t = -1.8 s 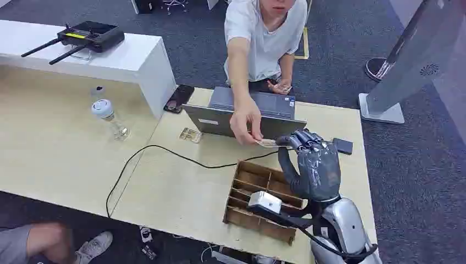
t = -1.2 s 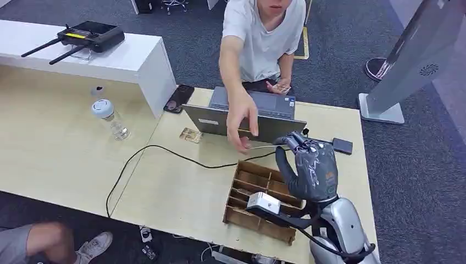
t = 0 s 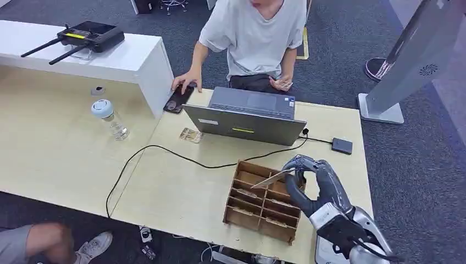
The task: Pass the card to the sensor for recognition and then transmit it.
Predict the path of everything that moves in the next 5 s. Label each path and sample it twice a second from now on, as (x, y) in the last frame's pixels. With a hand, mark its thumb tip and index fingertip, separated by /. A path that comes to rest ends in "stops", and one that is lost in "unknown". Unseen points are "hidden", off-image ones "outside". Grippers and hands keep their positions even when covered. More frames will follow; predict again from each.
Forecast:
yellow patterned card: (272, 179) (296, 201) (319, 220) (339, 233) (348, 243) (337, 246) hidden hidden hidden hidden hidden
smartphone: (179, 98) (186, 98) (191, 98) stops
robot hand: (288, 176)/(284, 170) (311, 198)/(307, 191) (332, 216)/(328, 209) (350, 227)/(345, 220) (358, 236)/(351, 229) (346, 238)/(339, 230) (335, 236)/(327, 227) (332, 233)/(325, 225) (334, 228)/(328, 220) (339, 221)/(333, 214) (340, 217)/(334, 210)
human hand on the right: (269, 78)/(276, 88) (265, 81)/(273, 91) (262, 83)/(270, 92) (261, 83)/(269, 92) (261, 83)/(269, 92) (262, 82)/(270, 92) (263, 82)/(271, 92) (264, 81)/(271, 92) (266, 80)/(273, 91) stops

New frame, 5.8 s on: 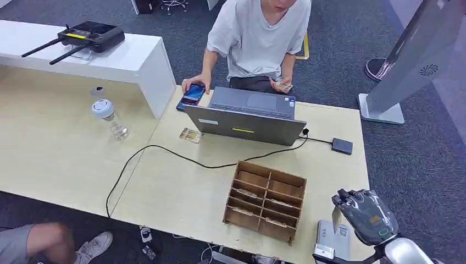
yellow patterned card: (336, 219) (336, 224) (339, 229) (338, 232) (338, 233) (337, 234) (336, 231) (336, 214) (335, 179) (313, 143) (300, 111)
robot hand: (341, 209)/(336, 202) (339, 213)/(334, 206) (340, 219)/(334, 211) (338, 221)/(333, 213) (337, 223)/(331, 214) (336, 224)/(330, 215) (336, 221)/(330, 213) (339, 204)/(333, 196) (340, 169)/(335, 162) (320, 134)/(314, 128) (310, 100)/(304, 94)
human hand on the left: (208, 92)/(187, 90) (203, 87)/(186, 90) (197, 86)/(185, 90) (195, 85)/(185, 91) (195, 85)/(191, 94) (193, 86)/(191, 94) (188, 87)/(184, 93) (186, 91)/(181, 96) (192, 88)/(187, 96) (219, 69)/(214, 83) (284, 88)/(266, 98)

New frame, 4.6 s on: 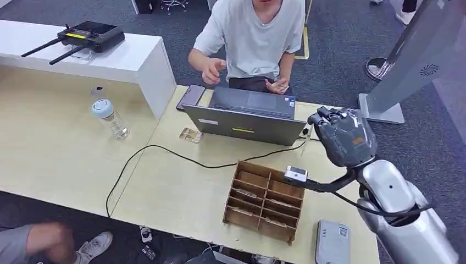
yellow patterned card: (308, 136) (299, 104) (292, 93) (285, 82) (277, 85) (282, 85) (279, 86) (276, 87) stops
robot hand: (316, 127)/(310, 121) (309, 93)/(303, 87) (296, 105)/(302, 70) (282, 117)/(301, 53) (275, 144)/(301, 80) (268, 189)/(293, 128) (271, 201)/(287, 147) (275, 213)/(281, 166) (278, 213)/(278, 178) (280, 214)/(279, 185) (282, 214)/(280, 192)
human hand on the left: (225, 66)/(219, 80) (299, 93)/(277, 103) (291, 81)/(282, 89) (283, 68)/(286, 76) (279, 79)/(278, 85) (229, 74)/(225, 79) (213, 78)/(206, 85) (197, 82)/(188, 91) (195, 79)/(190, 93) (197, 77)/(195, 93) (198, 77)/(195, 92)
human hand on the right: (266, 80)/(274, 91) (277, 80)/(282, 89) (279, 79)/(283, 89) (280, 77)/(284, 88) (276, 80)/(275, 90) (272, 77)/(277, 89) (270, 77)/(274, 90) (268, 77)/(270, 91) stops

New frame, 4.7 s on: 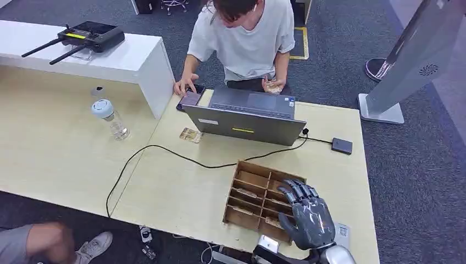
yellow patterned card: (273, 87) (276, 87) (278, 86) (280, 86) (281, 85) (286, 84) (291, 83) (291, 83) (287, 85) (281, 84) (277, 86)
yellow patterned card: (280, 205) (280, 205) (280, 204) (281, 198) (285, 183) (285, 166) (284, 148) (271, 136) (262, 129) (257, 106) (275, 81)
robot hand: (281, 216)/(279, 187) (283, 213)/(281, 194) (284, 210)/(282, 200) (286, 203)/(283, 196) (288, 190)/(285, 182) (290, 174)/(288, 167) (289, 155)/(287, 148) (277, 141)/(274, 133) (267, 135)/(264, 126) (254, 153)/(271, 104) (273, 196)/(285, 118)
human hand on the left: (197, 77)/(196, 93) (199, 78)/(194, 92) (200, 79)/(193, 92) (199, 79)/(192, 90) (197, 76)/(191, 88) (242, 79)/(236, 90) (267, 93)/(260, 113) (268, 125)/(261, 134) (254, 125)/(252, 131) (252, 99)/(250, 104) (278, 68)/(276, 76)
human hand on the right: (265, 77)/(267, 91) (266, 76)/(270, 91) (268, 76)/(272, 90) (271, 76)/(273, 90) (272, 75)/(275, 90) (277, 74)/(279, 88) (281, 72)/(284, 86) (282, 72)/(284, 86) (277, 75)/(280, 88) (272, 76)/(276, 89) (268, 78)/(273, 90)

